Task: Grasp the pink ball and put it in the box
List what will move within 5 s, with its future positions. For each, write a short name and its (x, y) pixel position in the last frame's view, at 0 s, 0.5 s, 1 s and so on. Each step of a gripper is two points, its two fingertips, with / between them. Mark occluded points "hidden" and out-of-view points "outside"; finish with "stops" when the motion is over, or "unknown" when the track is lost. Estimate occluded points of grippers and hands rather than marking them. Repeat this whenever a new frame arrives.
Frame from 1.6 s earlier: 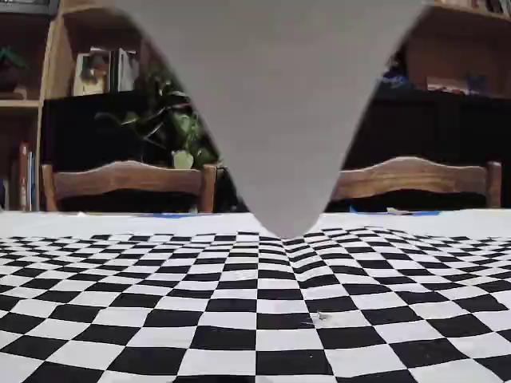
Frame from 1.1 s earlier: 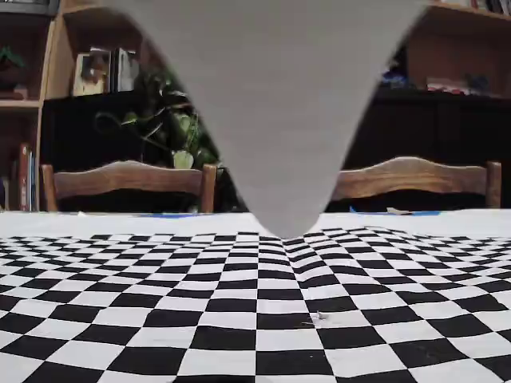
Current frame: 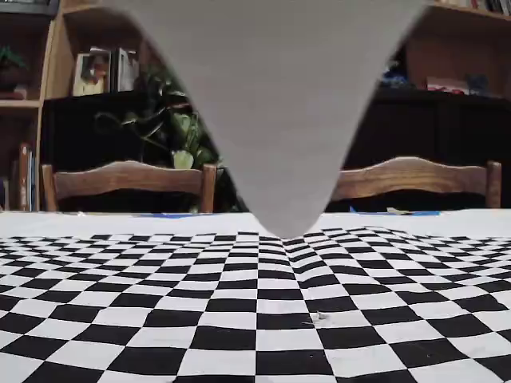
white robot gripper: (284, 231)/(287, 236) (284, 231)/(287, 236) (284, 231)/(287, 236) (284, 231)/(287, 236) (284, 231)/(287, 236) (284, 229)/(287, 234) (284, 226)/(287, 231) (284, 194)/(287, 198) (282, 44)/(285, 48) outside outside

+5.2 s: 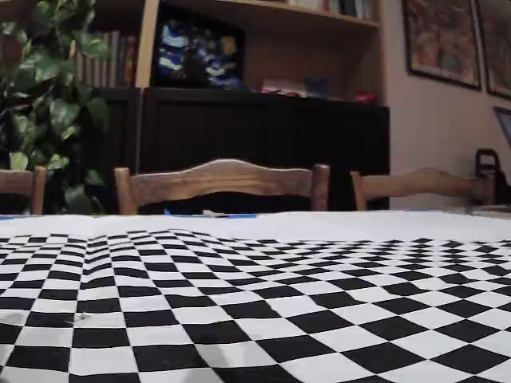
pink faceted ball: hidden hidden hidden (490, 342) (395, 344) (299, 346) (277, 347) (255, 347) (234, 348) (222, 348) (219, 348)
white robot gripper: outside outside outside outside outside outside outside (116, 39)/(319, 39) (105, 116)/(324, 120) (97, 172)/(328, 184) (89, 230)/(333, 249)

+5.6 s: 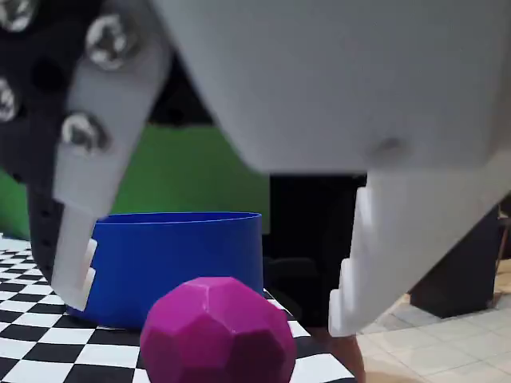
pink faceted ball: (219, 348) (219, 348) (219, 348) (219, 348) (219, 348) (219, 348) (225, 348) (232, 348) (245, 326) (262, 290) (268, 235)
white robot gripper: (78, 308)/(339, 333) (79, 339)/(339, 367) (81, 351)/(339, 377) (83, 357)/(339, 381) (86, 359)/(338, 379) (88, 355)/(335, 369) (90, 357)/(335, 370) (92, 359)/(335, 371) (123, 345)/(338, 351) (174, 319)/(342, 317) (197, 269)/(340, 263)

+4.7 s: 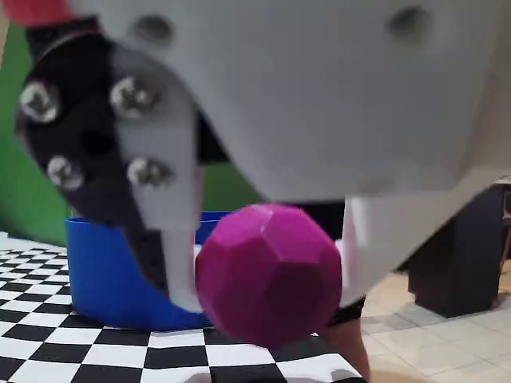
pink faceted ball: (268, 275) (268, 209) (267, 142) (267, 105) (267, 113) (267, 110) (267, 116) (267, 124) (268, 139) (269, 154) (269, 166)
white robot gripper: (194, 309)/(344, 303) (199, 242)/(337, 237) (204, 175)/(331, 170) (207, 139)/(327, 134) (207, 148)/(327, 143) (213, 143)/(322, 138) (218, 145)/(316, 141) (223, 151)/(311, 147) (225, 164)/(309, 160) (228, 177)/(308, 173) (229, 188)/(307, 184)

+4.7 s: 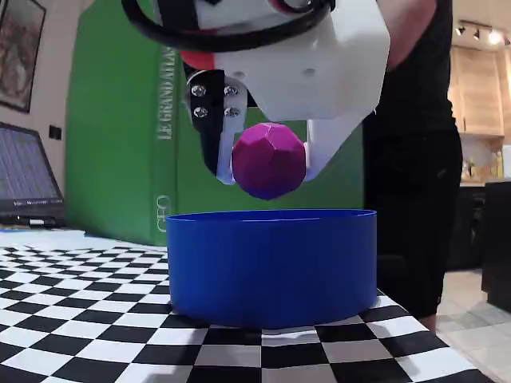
pink faceted ball: (269, 160) (269, 169) (268, 175) (268, 176) hidden hidden hidden hidden hidden hidden hidden
white robot gripper: (229, 183)/(307, 179) (229, 191)/(306, 188) (229, 196)/(306, 193) (216, 194)/(305, 193) (149, 184)/(303, 191) (213, 79)/(298, 87) (251, 15)/(295, 26) outside outside outside outside

